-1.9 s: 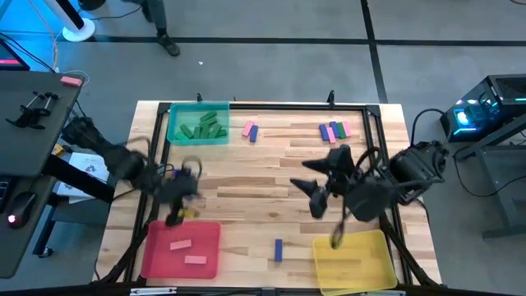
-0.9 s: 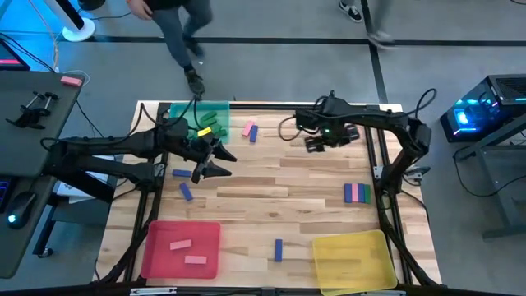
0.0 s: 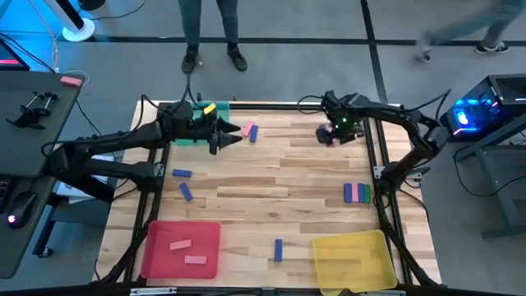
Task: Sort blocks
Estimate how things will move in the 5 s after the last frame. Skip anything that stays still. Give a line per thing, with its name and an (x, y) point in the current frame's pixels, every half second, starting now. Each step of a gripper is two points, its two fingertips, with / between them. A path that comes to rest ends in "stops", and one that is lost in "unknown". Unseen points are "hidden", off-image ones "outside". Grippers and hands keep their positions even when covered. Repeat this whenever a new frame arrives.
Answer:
pink block: (332, 135) hidden hidden hidden hidden hidden hidden (272, 142) (266, 147) (252, 145) (228, 130)
robot's left gripper: (241, 129)/(242, 138) (233, 118)/(233, 126) (232, 116)/(232, 122) (232, 115)/(232, 119) (229, 98)/(224, 102) (228, 95)/(222, 101) (248, 117)/(245, 134) (261, 124)/(257, 140) (264, 136)/(259, 152) (268, 147)/(265, 153) (264, 150)/(263, 151)
robot's right gripper: (328, 146)/(340, 144) (329, 148)/(341, 150) (326, 143)/(337, 142) (327, 142)/(335, 141) (330, 145)/(332, 145) (333, 153)/(335, 152) (302, 143)/(302, 142) (278, 149)/(278, 148) (272, 155)/(272, 153) (272, 157)/(273, 155) (273, 155)/(274, 150)

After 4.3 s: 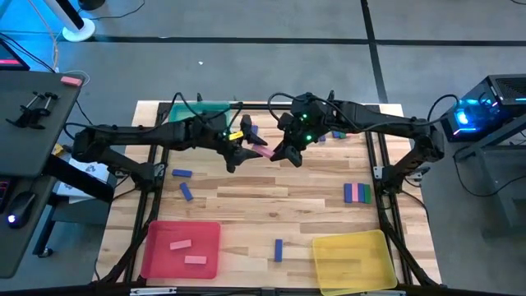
pink block: (262, 150) (238, 136) (214, 121) hidden hidden (198, 122) (198, 122) (197, 123) (197, 123) (205, 117) (202, 151)
robot's left gripper: (267, 145)/(263, 155) (266, 152)/(266, 153) (233, 124)/(234, 126) (200, 119)/(201, 120) (197, 108)/(203, 111) (196, 115)/(201, 117) (193, 121)/(204, 126) (191, 114)/(202, 118) (196, 121)/(203, 124) (198, 112)/(200, 113) (207, 157)/(207, 159)
robot's right gripper: (272, 156)/(272, 155) (271, 158)/(272, 156) (283, 139)/(286, 131) (285, 119)/(291, 112) (286, 119)/(291, 111) (285, 118)/(291, 111) (285, 119)/(291, 111) (285, 119)/(291, 111) (285, 119)/(291, 111) (285, 119)/(291, 111) (283, 116)/(287, 106)

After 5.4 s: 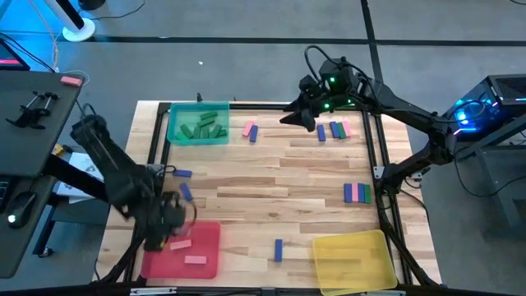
pink block: (182, 231) (189, 249) (191, 249) stops
pink block: (355, 192) (355, 192) (355, 192) (355, 192) (355, 192) (356, 192) (356, 192) (355, 191) (352, 188) (348, 183) hidden
blue block: (348, 193) (348, 193) (348, 193) (348, 193) (348, 193) (348, 193) (349, 193) (347, 193) (344, 192) (336, 191) (330, 190)
robot's left gripper: (178, 227)/(177, 230) (187, 244)/(185, 248) (187, 241)/(182, 256) (203, 193)/(202, 208) (226, 150)/(231, 162) (225, 111)/(233, 121) (212, 87)/(221, 98) stops
robot's right gripper: (280, 121)/(282, 112) (277, 153)/(280, 146) (296, 183)/(304, 176) (338, 194)/(350, 190) (354, 184)/(355, 184) (356, 185)/(356, 185) (353, 189)/(353, 189) (359, 187)/(359, 187) (355, 187)/(355, 187) (339, 177)/(339, 177) (318, 166)/(318, 166)

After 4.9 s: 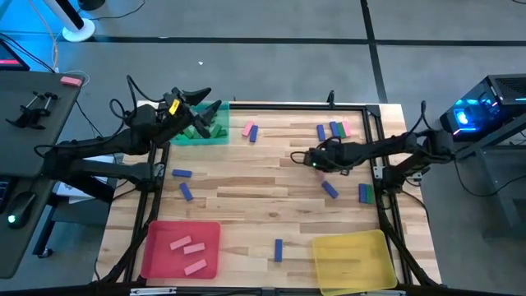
pink block: hidden (321, 173) (321, 173) (321, 174) (307, 176) (274, 181) (264, 186) (264, 188) (253, 177) (216, 176) (175, 240)
robot's left gripper: (212, 89)/(221, 100) (212, 89)/(221, 100) (212, 89)/(221, 100) (211, 88)/(219, 99) (216, 100)/(221, 117) (254, 156)/(253, 172) (263, 177)/(259, 191) (264, 184)/(263, 188) (263, 182)/(262, 184) (217, 175)/(217, 177) (174, 236)/(174, 238)
robot's right gripper: (319, 165)/(319, 165) (321, 162)/(322, 162) (314, 174)/(325, 171) (317, 179)/(325, 177) (303, 164)/(304, 163) (270, 182)/(270, 181) (266, 188)/(266, 187) (266, 188)/(266, 187) (265, 177)/(267, 172) (275, 133)/(279, 122) (270, 136)/(275, 126)

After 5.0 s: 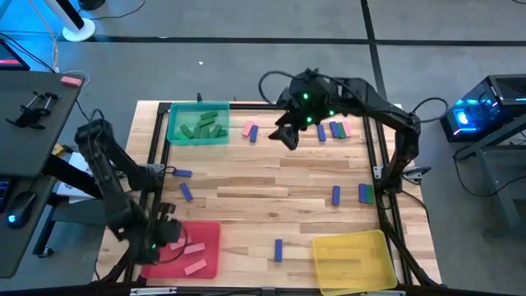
robot's left gripper: (174, 236)/(174, 238) (172, 247)/(172, 249) (178, 240)/(175, 252) (190, 200)/(191, 217) (210, 138)/(218, 151) (235, 99)/(242, 110) (236, 82)/(241, 91) (229, 75)/(234, 83) stops
robot's right gripper: (270, 136)/(275, 126) (265, 162)/(273, 152) (270, 168)/(280, 158) (263, 157)/(274, 150) (315, 112)/(327, 107) (341, 118)/(353, 119) (351, 124)/(353, 124) (345, 126)/(345, 126) (348, 133)/(348, 133) stops

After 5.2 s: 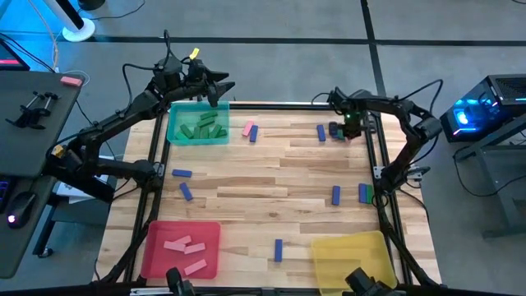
pink block: (347, 136) (342, 142) (333, 146) (320, 150) (316, 152) (321, 152) (326, 153) (304, 153) (290, 154) stops
yellow tray: (354, 264) (339, 270) stops
robot's right gripper: (350, 139)/(350, 139) (345, 148)/(345, 148) (334, 149)/(334, 149) (318, 157)/(318, 157) (308, 149)/(308, 149) (325, 151)/(325, 151) (327, 150)/(327, 150) (310, 156)/(310, 156) (284, 145)/(284, 145) (285, 151)/(287, 150) (284, 158)/(285, 145)

